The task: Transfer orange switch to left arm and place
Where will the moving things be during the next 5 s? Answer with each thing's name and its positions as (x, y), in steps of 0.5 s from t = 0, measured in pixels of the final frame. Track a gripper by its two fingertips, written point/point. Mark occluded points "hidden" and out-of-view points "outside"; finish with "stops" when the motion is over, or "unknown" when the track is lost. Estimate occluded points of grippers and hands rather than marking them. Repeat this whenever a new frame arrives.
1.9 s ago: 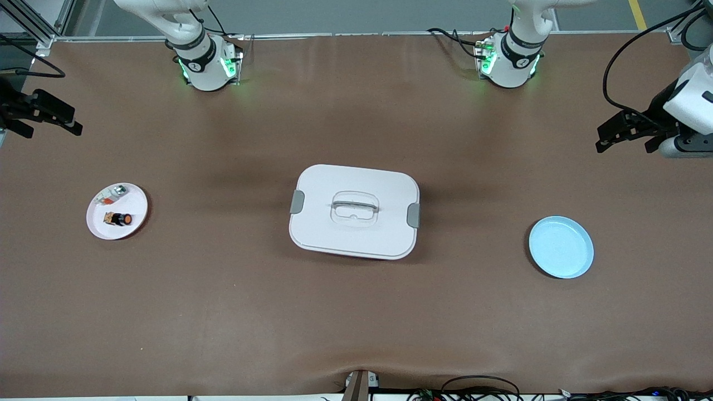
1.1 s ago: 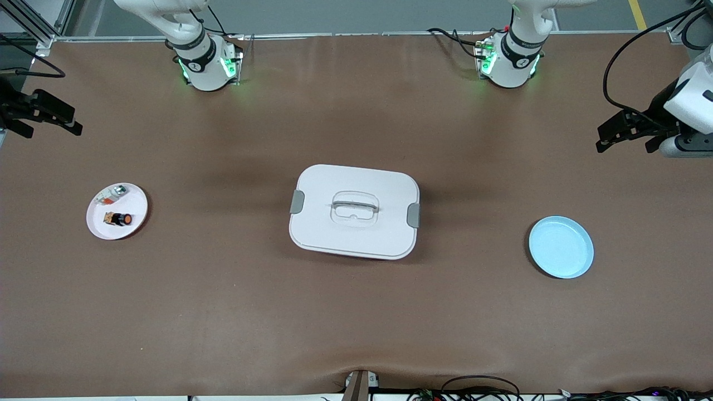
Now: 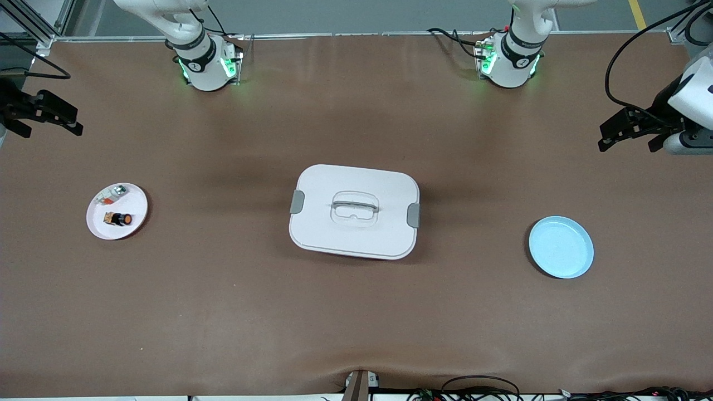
robot's right gripper: (32, 134)/(80, 131) (27, 134)/(76, 133) (15, 135)/(64, 135) (8, 139)/(56, 141) (21, 154)/(66, 156) (32, 168)/(75, 170) (37, 185)/(76, 187) (54, 200)/(88, 203) (71, 211)/(101, 212) (93, 211)/(121, 212) (95, 216)/(123, 217)

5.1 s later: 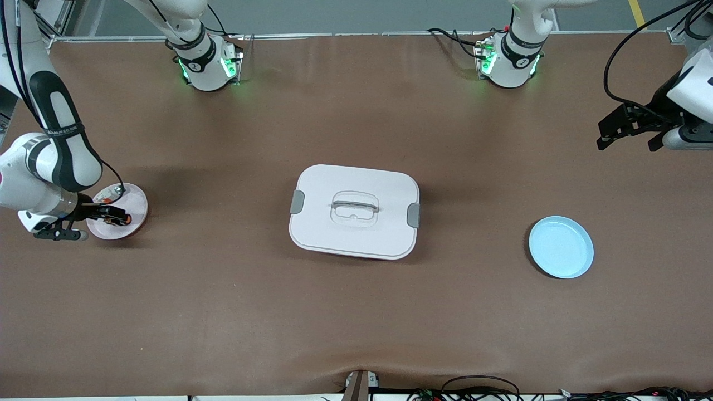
orange and black switch: (118, 219) (118, 219) (118, 219) (117, 219) (111, 216) (129, 209) (157, 202) (209, 195) (261, 187) (310, 178) (347, 184)
robot's left gripper: (600, 147)/(647, 148) (600, 147)/(647, 148) (600, 147)/(647, 148) (601, 147)/(647, 148) (600, 147)/(647, 148) (601, 147)/(648, 148) (591, 146)/(636, 148) (556, 136)/(592, 146) (522, 147)/(551, 158) (465, 151)/(494, 167) (424, 160)/(453, 174)
robot's right gripper: (96, 216)/(123, 218) (101, 218)/(127, 219) (103, 220)/(124, 221) (103, 220)/(123, 221) (91, 217)/(111, 219) (102, 207)/(121, 213) (145, 197)/(163, 208) (202, 188)/(217, 204) (252, 179)/(266, 199) (303, 167)/(315, 190) (342, 172)/(351, 198)

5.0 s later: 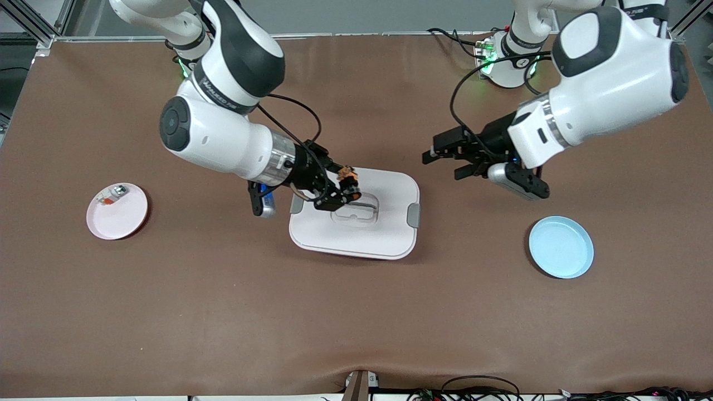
orange and black switch: (348, 184) (380, 194) (389, 198) (394, 199) (398, 200) (399, 200) (398, 200) (399, 202) (406, 205) (436, 205) (485, 196)
robot's left gripper: (423, 160)/(452, 174) (403, 170)/(433, 184) (388, 183)/(417, 195) (387, 189)/(417, 201) (387, 193)/(416, 205) (383, 191)/(413, 205) (387, 196)/(409, 207) (389, 199)/(400, 204) (391, 201)/(403, 206) (419, 198)/(431, 203) (462, 192)/(475, 197)
robot's right gripper: (343, 172)/(351, 199) (373, 182)/(379, 209) (384, 184)/(388, 212) (390, 183)/(393, 212) (395, 185)/(397, 214) (396, 185)/(398, 214) (396, 186)/(397, 215) (397, 187)/(398, 216) (395, 181)/(395, 220) (363, 187)/(371, 225) (279, 191)/(300, 221)

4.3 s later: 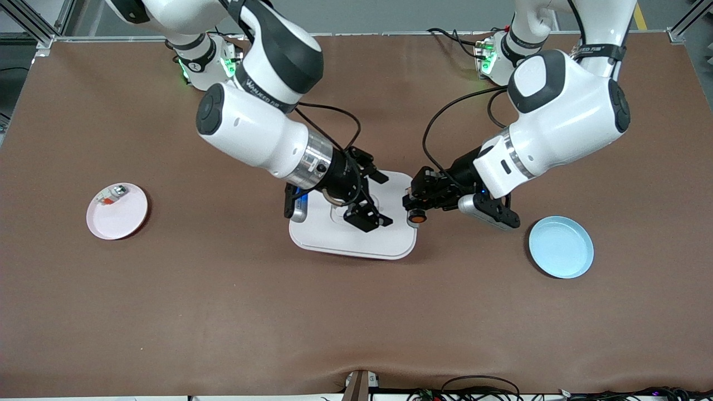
orange and black switch: (417, 208) (465, 200) (513, 191) (561, 183) (599, 180) (605, 180) (612, 201) (612, 222) (599, 235) (581, 241) (572, 240)
robot's left gripper: (404, 202)/(415, 208) (447, 192)/(459, 198) (483, 189)/(497, 194) (548, 180)/(563, 182) (586, 183)/(600, 180) (595, 188)/(604, 177) (612, 209)/(615, 197) (613, 230)/(613, 217) (598, 244)/(597, 231) (579, 250)/(578, 239) (571, 247)/(570, 236)
robot's right gripper: (386, 182)/(390, 222) (317, 191)/(333, 225) (211, 194)/(241, 213) (123, 195)/(162, 201) (86, 195)/(126, 197) (77, 187)/(118, 189) (73, 186)/(114, 189) (38, 167)/(82, 171) (31, 163)/(75, 167) (32, 155)/(77, 159) (30, 153)/(75, 157)

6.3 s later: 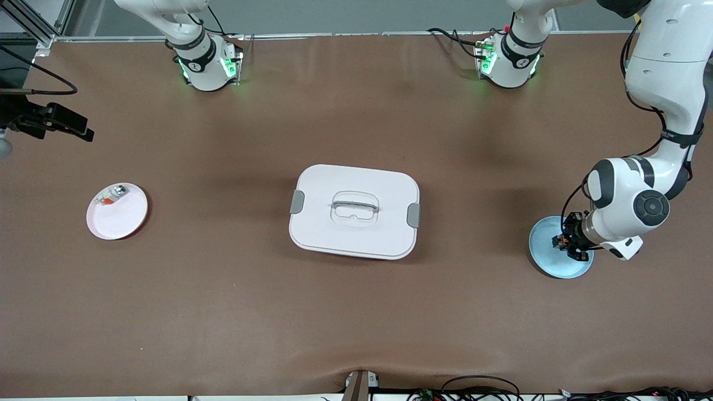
robot's left gripper: (563, 249)/(562, 238) (562, 250)/(560, 237) (567, 262)/(563, 233) (575, 266)/(569, 236) (563, 261)/(573, 234) (545, 249)/(569, 233) (543, 242)/(575, 238) (553, 240)/(588, 237) (570, 223)/(607, 221) (584, 199)/(625, 197) (578, 186)/(621, 185)

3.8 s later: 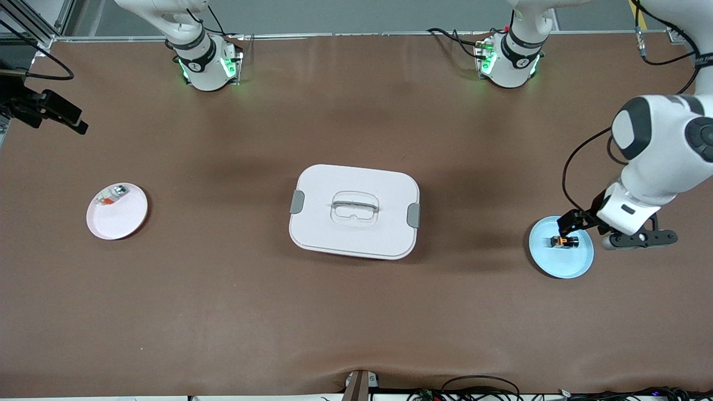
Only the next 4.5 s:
robot's left gripper: (562, 234)/(598, 232) (578, 209)/(617, 206) (585, 188)/(628, 187) (578, 187)/(622, 187) (579, 188)/(623, 188) (577, 188)/(621, 188) (578, 188)/(622, 188) (584, 188)/(628, 187) (594, 185)/(638, 183) (600, 175)/(647, 175)

